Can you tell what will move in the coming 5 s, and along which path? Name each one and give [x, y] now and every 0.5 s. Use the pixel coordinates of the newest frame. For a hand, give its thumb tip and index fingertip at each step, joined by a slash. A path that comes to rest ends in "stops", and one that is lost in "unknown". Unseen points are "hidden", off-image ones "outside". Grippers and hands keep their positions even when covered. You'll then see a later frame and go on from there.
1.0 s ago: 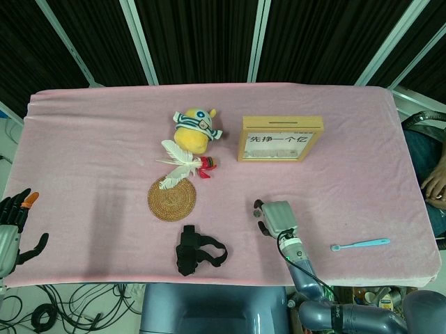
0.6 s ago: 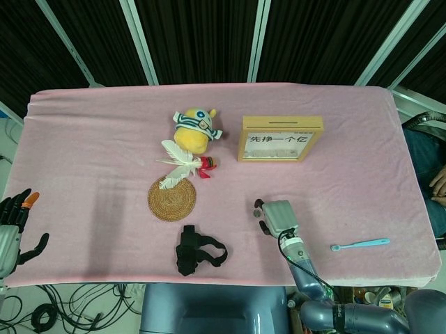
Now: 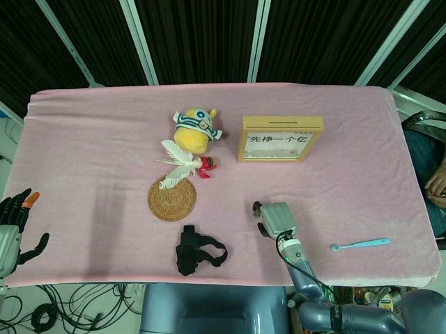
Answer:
small silver coin: [257, 213] [257, 213] [257, 213] [257, 213] [257, 213] [258, 215] [258, 216] [258, 216] [259, 215] [259, 209] [277, 174]
right robot hand: [259, 224]/[254, 209] [259, 223]/[254, 209] [259, 224]/[254, 210] [260, 223]/[256, 211] [259, 223]/[256, 211] [260, 222]/[257, 212] [259, 220]/[257, 213] [259, 218]/[257, 214] [259, 217]/[258, 213] [259, 211]/[258, 207] [277, 176]/[277, 172]
human hand: [425, 187]/[427, 196] [426, 186]/[431, 195] [429, 184]/[438, 196] [427, 184]/[434, 194] [428, 181]/[438, 194] [433, 181]/[441, 194] [432, 178]/[439, 193] [435, 177]/[441, 194] [433, 174]/[438, 190] [436, 175]/[441, 192] [435, 181]/[440, 194]

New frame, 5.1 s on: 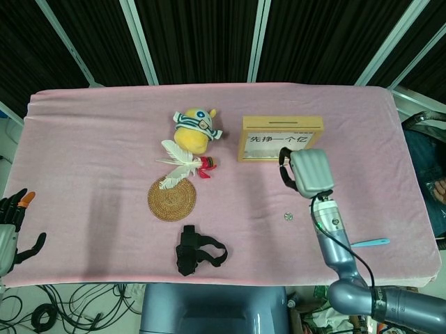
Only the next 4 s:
small silver coin: [282, 166] [276, 130] [279, 116] [283, 118] [286, 120] [288, 122] [283, 141] [280, 154] [280, 154]
right robot hand: [282, 168]/[282, 164] [276, 132]/[276, 128] [280, 118]/[279, 114] [283, 120]/[283, 115] [286, 121]/[286, 117] [288, 123]/[288, 119] [290, 126]/[289, 119] [293, 127]/[291, 115] [318, 172]/[316, 143]
human hand: [435, 182]/[439, 194] [433, 175]/[438, 189] [437, 178]/[439, 192] [437, 174]/[440, 190] [439, 173]/[440, 190] [441, 178]/[440, 191] [438, 175]/[440, 190] [438, 176]/[439, 191] [436, 174]/[441, 191]

